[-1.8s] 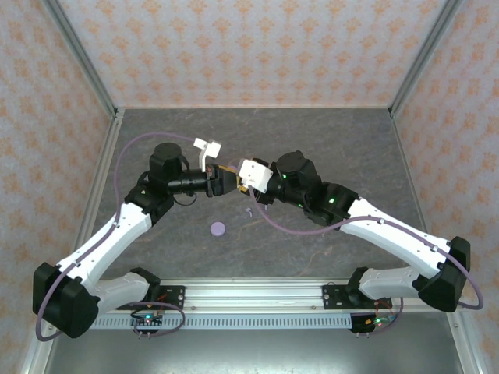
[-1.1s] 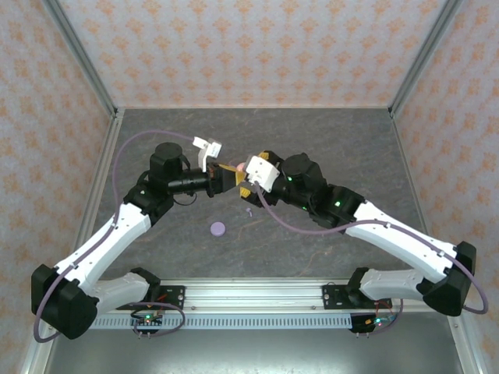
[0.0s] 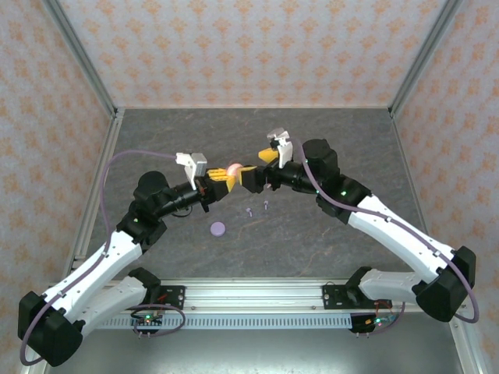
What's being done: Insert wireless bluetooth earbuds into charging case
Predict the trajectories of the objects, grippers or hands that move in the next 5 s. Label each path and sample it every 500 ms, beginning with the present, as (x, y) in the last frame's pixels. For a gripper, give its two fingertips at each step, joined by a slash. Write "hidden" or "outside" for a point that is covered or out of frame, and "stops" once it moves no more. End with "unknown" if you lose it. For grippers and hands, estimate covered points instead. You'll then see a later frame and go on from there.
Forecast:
pink round charging case: (235, 171) (235, 173) (237, 175) (238, 175) (237, 176) (236, 177) (236, 177) (237, 178) (238, 179) (241, 180) (244, 183)
robot's left gripper: (233, 176)/(235, 178) (233, 177)/(235, 179) (236, 180)/(238, 182) (235, 180)/(236, 183) (234, 182)/(235, 185) (234, 182)/(236, 185) (234, 183)/(236, 186) (234, 183)/(236, 186) (235, 184)/(236, 187) (239, 185)/(240, 188) (247, 189)/(248, 192)
robot's right gripper: (238, 178)/(255, 155) (237, 174)/(255, 153) (236, 169)/(254, 150) (257, 155)/(279, 144) (264, 177)/(281, 176) (264, 183)/(276, 183) (264, 183)/(271, 183) (266, 185)/(270, 185) (270, 186)/(273, 186) (268, 169)/(270, 167) (255, 183)/(257, 180)

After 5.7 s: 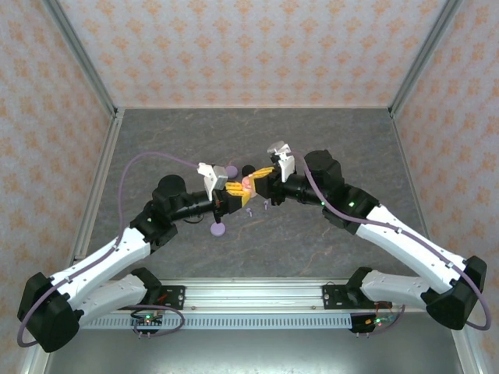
robot's right gripper: (249, 183)/(251, 180) (248, 185)/(250, 182) (246, 189)/(248, 185) (246, 187)/(252, 177) (274, 162)/(286, 157) (281, 175)/(294, 174) (281, 175)/(291, 175) (283, 179)/(289, 179) (285, 179)/(289, 179) (285, 164)/(289, 164) (272, 166)/(276, 165)

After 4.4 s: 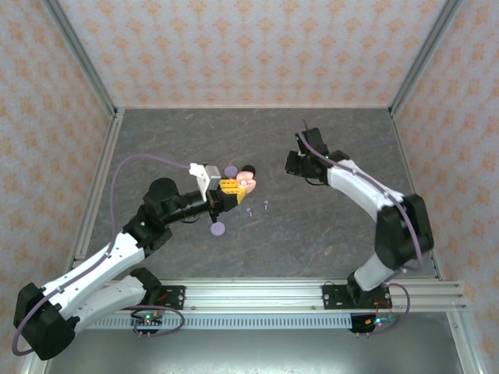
robot's right gripper: (286, 166)/(290, 166) (274, 165)/(278, 164) (258, 172)/(262, 170) (247, 172)/(251, 170) (246, 173)/(249, 171) (246, 174)/(249, 172) (246, 173)/(249, 171) (243, 175)/(247, 173) (241, 178)/(252, 171) (249, 179)/(263, 167) (241, 187)/(247, 177)

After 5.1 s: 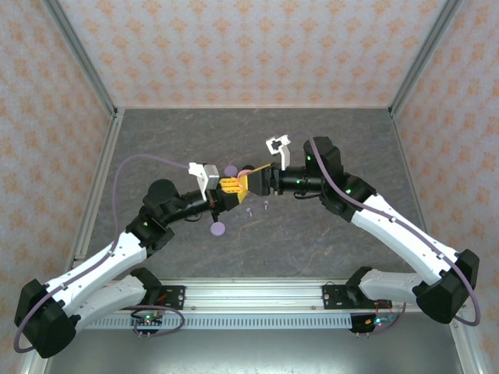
pink round charging case: (245, 178) (246, 181) (243, 180) (233, 179) (226, 188) (225, 192) (225, 192) hidden hidden hidden hidden
robot's left gripper: (245, 186)/(247, 189) (247, 187)/(248, 190) (247, 186)/(249, 189) (231, 175)/(233, 176) (228, 191)/(230, 190) (223, 192)/(230, 191) (211, 184)/(224, 182) (174, 181)/(187, 172) stops
robot's right gripper: (241, 187)/(247, 177) (244, 186)/(250, 175) (248, 183)/(255, 171) (267, 173)/(282, 166) (267, 175)/(284, 168) (265, 178)/(283, 171) (245, 198)/(261, 189) (211, 227)/(222, 211) (214, 237)/(222, 221) stops

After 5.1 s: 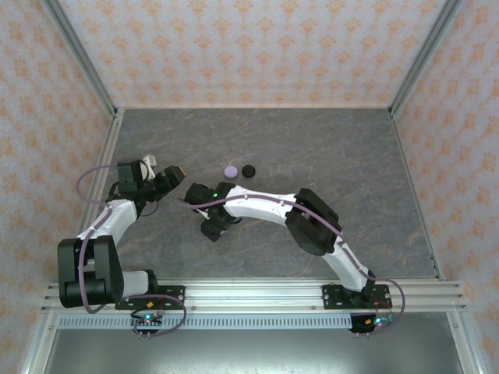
purple round charging case: (218, 229) (218, 229) (218, 229) (218, 229) hidden hidden hidden hidden hidden hidden (251, 183)
robot's left gripper: (172, 183)/(184, 173) (172, 183)/(184, 173) (172, 183)/(184, 173) (172, 183)/(184, 173) (172, 183)/(184, 173) (175, 183)/(187, 173) (198, 166)/(208, 164) (227, 173)/(234, 180) (245, 186)/(250, 193) (249, 187)/(252, 191) (250, 187)/(251, 189)
robot's right gripper: (213, 238)/(222, 223) (212, 240)/(220, 225) (206, 239)/(214, 224) (209, 240)/(218, 224) (213, 240)/(220, 226) (221, 235)/(226, 224) (241, 193)/(246, 178) (248, 195)/(250, 179) (246, 194)/(249, 178) (245, 195)/(248, 179) (249, 201)/(255, 172)

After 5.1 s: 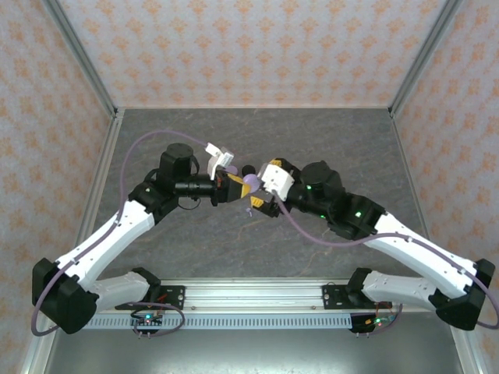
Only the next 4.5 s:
purple round charging case: (251, 183) (248, 186) (247, 187) (245, 187) (241, 189) (235, 191) stops
robot's left gripper: (248, 187)/(250, 189) (245, 191)/(246, 194) (245, 190)/(246, 193) (245, 193)/(246, 196) (236, 198)/(237, 201) (233, 198)/(234, 202) stops
robot's right gripper: (253, 201)/(261, 171) (252, 194)/(264, 170) (252, 189)/(264, 168) (250, 184)/(264, 164) (261, 176)/(279, 165) (247, 201)/(259, 197) (241, 212)/(250, 208) stops

